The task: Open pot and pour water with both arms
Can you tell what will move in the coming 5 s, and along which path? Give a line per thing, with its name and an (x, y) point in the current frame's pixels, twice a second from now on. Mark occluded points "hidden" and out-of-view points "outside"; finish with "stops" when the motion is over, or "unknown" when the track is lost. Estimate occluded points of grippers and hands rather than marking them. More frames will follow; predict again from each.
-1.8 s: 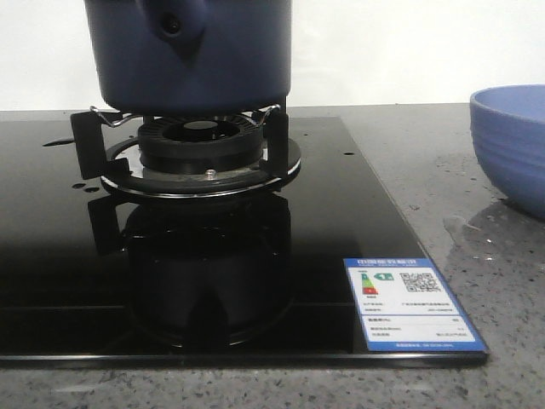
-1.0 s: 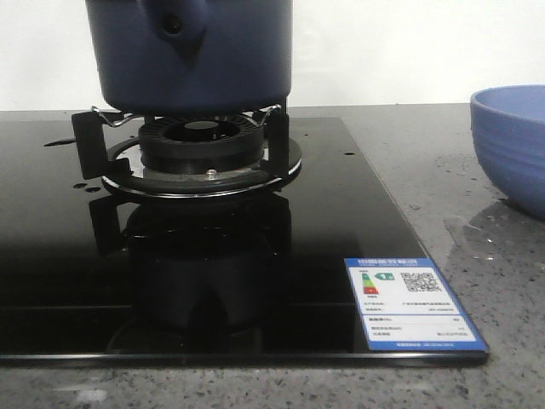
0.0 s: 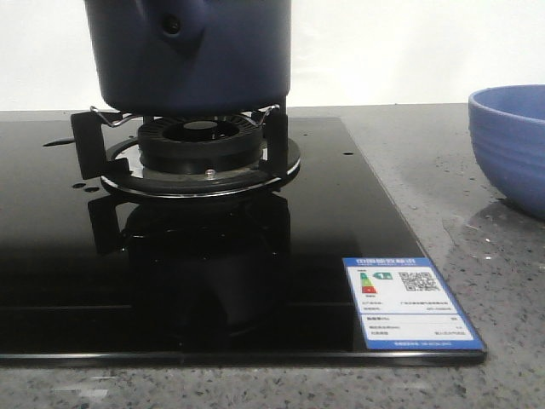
light blue bowl: (513, 147) (509, 146) (503, 103) (497, 39) hidden hidden hidden hidden hidden hidden hidden

